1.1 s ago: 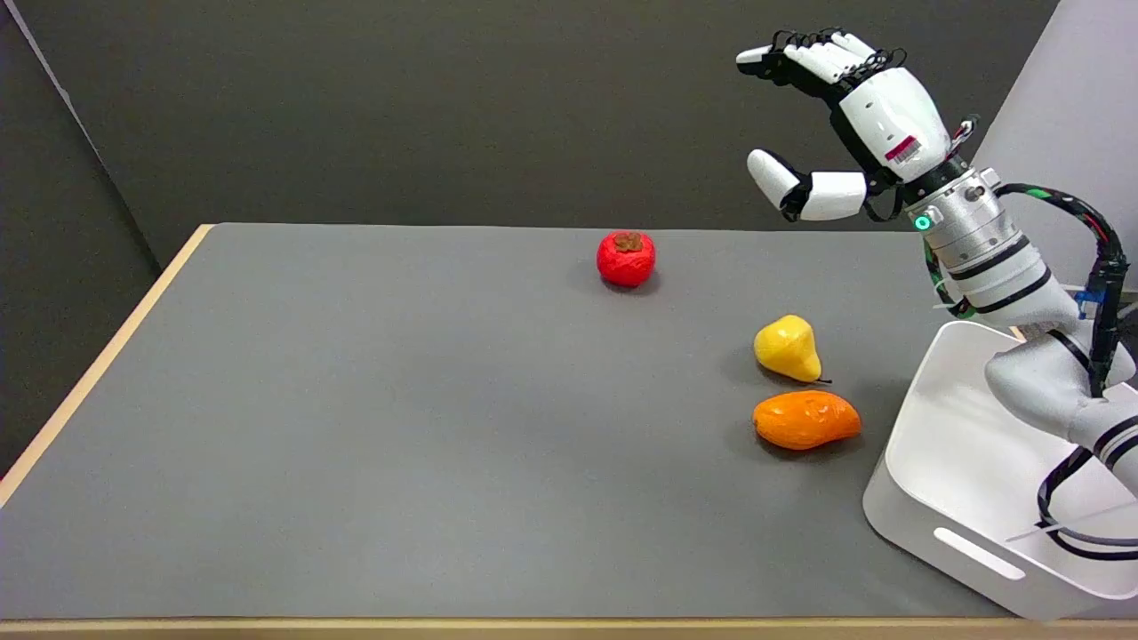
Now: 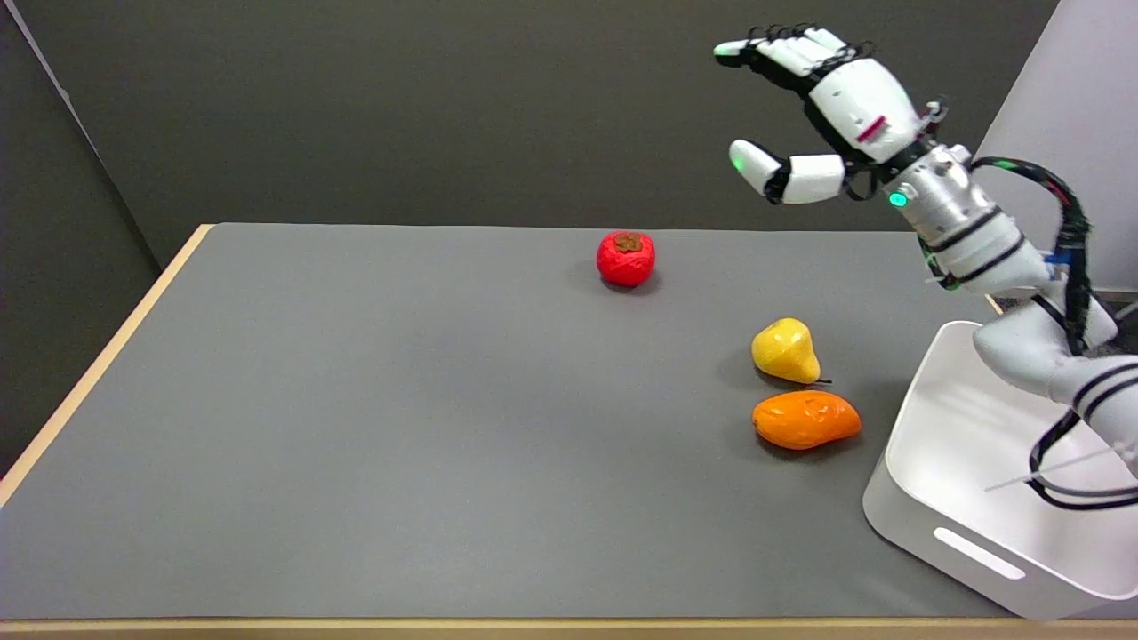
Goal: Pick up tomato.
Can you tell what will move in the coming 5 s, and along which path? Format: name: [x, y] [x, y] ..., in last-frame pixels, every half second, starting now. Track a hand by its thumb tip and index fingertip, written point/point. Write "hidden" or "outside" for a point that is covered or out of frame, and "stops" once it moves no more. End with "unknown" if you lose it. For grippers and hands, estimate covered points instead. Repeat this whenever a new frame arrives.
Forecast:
white five-fingered robot hand: [734, 148]/[717, 55] [687, 171]/[671, 94] [640, 194]/[626, 132] [606, 218]/[595, 165] [581, 244]/[574, 194] [571, 260]/[567, 215] [580, 268]/[578, 224] [589, 277]/[590, 235] [614, 294]/[590, 241] [618, 298]/[599, 239] [617, 300]/[610, 235]

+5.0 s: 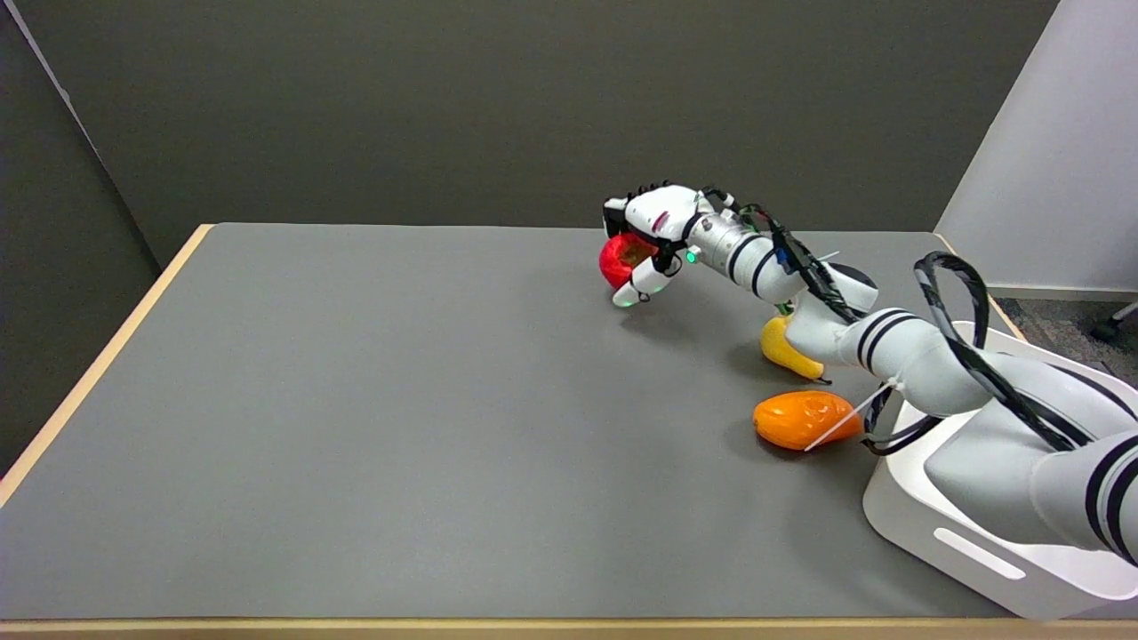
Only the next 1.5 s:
red tomato: [629, 261] [638, 199] [731, 149] [857, 112]
white five-fingered robot hand: [617, 300]/[610, 235] [622, 242]/[621, 169] [702, 196]/[718, 108] [811, 162]/[857, 60]

